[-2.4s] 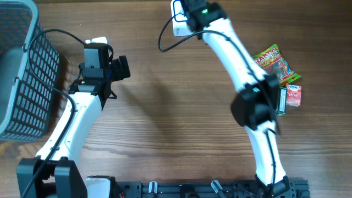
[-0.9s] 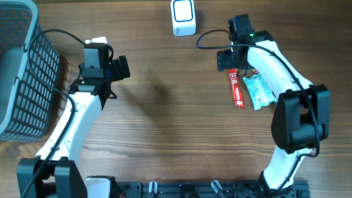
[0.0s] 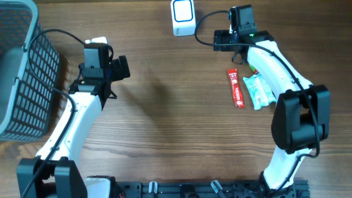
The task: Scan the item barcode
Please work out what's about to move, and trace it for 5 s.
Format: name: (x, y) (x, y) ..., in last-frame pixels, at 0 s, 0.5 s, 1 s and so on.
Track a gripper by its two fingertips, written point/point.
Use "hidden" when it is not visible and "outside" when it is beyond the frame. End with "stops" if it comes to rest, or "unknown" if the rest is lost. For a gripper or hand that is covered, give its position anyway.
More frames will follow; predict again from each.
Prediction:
robot's right gripper: (218, 39)/(244, 39) (240, 2)/(275, 3) (272, 12)/(316, 14) (301, 103)/(348, 104) (311, 115)/outside (281, 103)/(321, 95) (257, 98)/(285, 92) (247, 102)/(272, 100) (247, 102)/(272, 100) (251, 100)/(276, 100) (251, 100)/(276, 100)

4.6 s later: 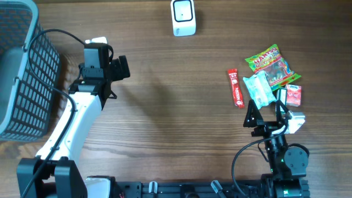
robot's left gripper: (95, 66)/(122, 62) (95, 66)/(122, 62) (95, 66)/(122, 62) (63, 53)/(99, 46) (23, 119)/(63, 103) (13, 158)/(54, 141) (20, 151)/(63, 140) (0, 145)/(57, 148) (52, 103)/(94, 110) (76, 96)/(108, 100) (93, 106)/(119, 103)

